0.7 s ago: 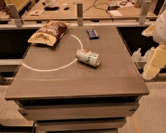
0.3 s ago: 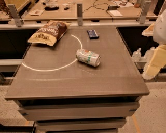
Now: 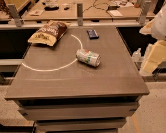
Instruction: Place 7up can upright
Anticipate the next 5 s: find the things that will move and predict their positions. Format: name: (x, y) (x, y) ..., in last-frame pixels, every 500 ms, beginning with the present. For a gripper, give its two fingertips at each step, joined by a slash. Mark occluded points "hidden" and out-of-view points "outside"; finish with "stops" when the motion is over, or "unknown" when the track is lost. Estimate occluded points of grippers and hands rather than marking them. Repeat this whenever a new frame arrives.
robot gripper: (144, 74)/(141, 32) (136, 70)/(138, 34) (127, 71)/(136, 34) (117, 71)/(132, 30) (109, 70)/(126, 28) (102, 69)/(120, 27) (93, 68)/(110, 28) (86, 67)/(102, 30) (81, 66)/(96, 34) (80, 69)/(94, 38) (78, 71)/(92, 42)

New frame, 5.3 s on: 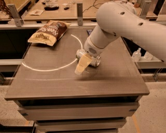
silver and green 7up can: (88, 58) (89, 60) (90, 57) (90, 50) (91, 45) (91, 42) (89, 38) (88, 43) (88, 48) (89, 55) (88, 56)
robot gripper: (78, 73)/(91, 45) (82, 69)/(90, 52) (86, 64)/(91, 52) (86, 56)/(91, 43) (86, 51)/(91, 37) (85, 47)/(90, 34) (84, 42)/(87, 32) (82, 48)/(86, 37) (82, 52)/(87, 42) (84, 60)/(89, 49) (83, 62)/(89, 50)

